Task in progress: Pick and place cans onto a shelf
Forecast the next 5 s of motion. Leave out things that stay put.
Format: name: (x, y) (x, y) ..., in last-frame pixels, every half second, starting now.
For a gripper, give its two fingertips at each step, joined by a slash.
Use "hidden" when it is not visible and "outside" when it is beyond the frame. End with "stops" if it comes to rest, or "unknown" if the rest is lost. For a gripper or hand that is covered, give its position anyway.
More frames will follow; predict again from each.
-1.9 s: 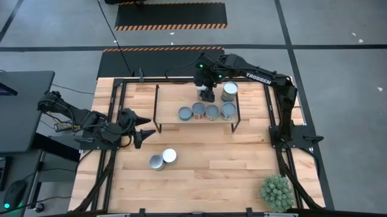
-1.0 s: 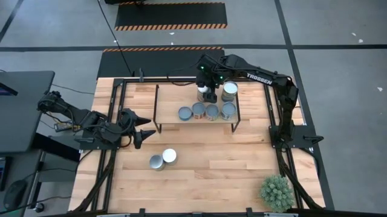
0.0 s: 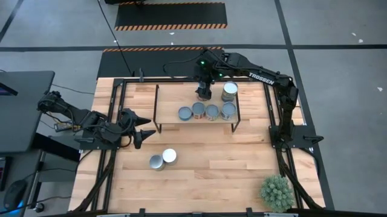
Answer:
tall can with brownish label: (204, 92) (205, 92) (209, 91) (211, 91) (214, 92) stops
robot's left gripper: (152, 121)/(156, 131) (152, 121)/(156, 131) (152, 121)/(156, 131) (152, 121)/(156, 131) (152, 121)/(156, 131) (152, 121)/(157, 131) (153, 126)/(156, 136) (153, 127)/(155, 138) (153, 137)/(153, 148) (146, 153)/(145, 162) (141, 155)/(140, 166)
robot's right gripper: (196, 92)/(198, 78) (193, 92)/(196, 79) (199, 92)/(201, 81) (204, 94)/(205, 84) (206, 94)/(207, 83) (201, 96)/(202, 85) (187, 109)/(188, 97) (178, 139)/(176, 121) (172, 154)/(170, 136) (166, 162)/(164, 145) (163, 161)/(160, 143)

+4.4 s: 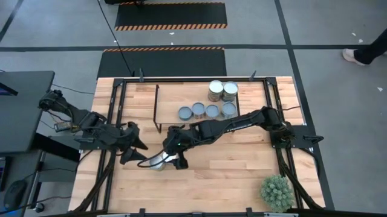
tall can with yellow label: (170, 157) (170, 157) (170, 157) (170, 157) (170, 157) (169, 156) (165, 147) (164, 125) (172, 90) (188, 85) (193, 88)
robot's left gripper: (148, 149)/(147, 159) (143, 156)/(142, 167) (137, 154)/(138, 164) (137, 157)/(139, 166) (137, 157)/(139, 166) (137, 157)/(139, 166) (137, 157)/(139, 166) (138, 156)/(139, 165) (139, 153)/(141, 162) (140, 151)/(143, 159) (141, 150)/(143, 158)
robot's right gripper: (167, 162)/(165, 145) (163, 160)/(160, 142) (166, 166)/(160, 149) (168, 168)/(161, 153) (170, 163)/(164, 150) (169, 162)/(165, 149) (164, 155)/(162, 140) (164, 130)/(164, 115) (170, 93)/(175, 79) (184, 84)/(190, 71) (188, 84)/(197, 75)

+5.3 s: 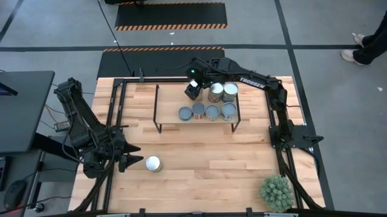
robot's right gripper: (190, 89)/(199, 80) (190, 91)/(199, 81) (191, 90)/(201, 81) (195, 90)/(206, 83) (193, 88)/(204, 80) (192, 84)/(202, 75) (193, 88)/(203, 81) (194, 88)/(205, 81) (195, 89)/(207, 82) (194, 88)/(206, 81) (195, 85)/(204, 76)

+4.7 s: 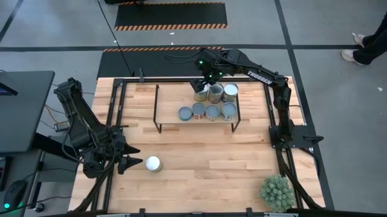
tall can with pale green label: (154, 164) (154, 164) (154, 164) (154, 164) (154, 164) (154, 164) (154, 164) (154, 164) (154, 164) (155, 164) (162, 158)
robot's left gripper: (140, 152)/(143, 161) (141, 152)/(143, 161) (141, 152)/(143, 161) (141, 152)/(143, 161) (141, 152)/(143, 161) (140, 155)/(142, 164) (137, 160)/(139, 171) (134, 166)/(135, 178) (137, 165)/(140, 178) (146, 161)/(150, 173) (155, 162)/(158, 174)
robot's right gripper: (195, 87)/(207, 81) (199, 86)/(203, 76) (197, 78)/(202, 72) (199, 81)/(204, 75) (203, 83)/(207, 78) (193, 83)/(196, 76) (180, 100)/(182, 92) (173, 121)/(175, 112) (170, 140)/(170, 131) (171, 158)/(171, 149) (179, 163)/(178, 155)

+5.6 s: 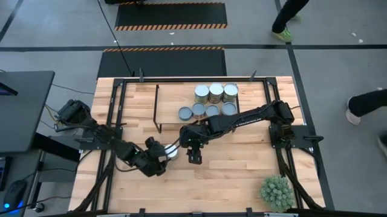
tall can with pale green label: (171, 153) (178, 154) (181, 156) (184, 157) (185, 157) (185, 158) hidden hidden hidden hidden hidden
robot's left gripper: (166, 149)/(171, 160) (171, 152)/(175, 164) (172, 156)/(175, 168) (176, 158)/(177, 170) (176, 167)/(175, 180) (169, 163)/(169, 176) (160, 152)/(161, 165) (157, 148)/(158, 162) stops
robot's right gripper: (187, 155)/(187, 147) (184, 156)/(186, 148) (186, 159)/(189, 150) (186, 160)/(190, 151) (194, 165)/(195, 156) (189, 166)/(193, 153) (178, 162)/(184, 148) (178, 161)/(184, 147) (180, 161)/(185, 146) (181, 162)/(187, 148) (180, 162)/(185, 149)

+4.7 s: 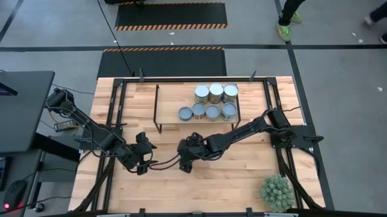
robot's left gripper: (157, 148)/(158, 161) (157, 148)/(158, 161) (154, 148)/(156, 161) (154, 143)/(156, 156) (153, 142)/(156, 154) (153, 141)/(156, 153) stops
robot's right gripper: (179, 160)/(185, 146) (180, 161)/(185, 150) (178, 164)/(179, 151) (172, 146)/(170, 131) (173, 121)/(172, 107) (176, 103)/(176, 90) (182, 99)/(181, 87) (182, 101)/(182, 89) (183, 102)/(182, 90) (182, 102)/(182, 87) (180, 97)/(182, 82)

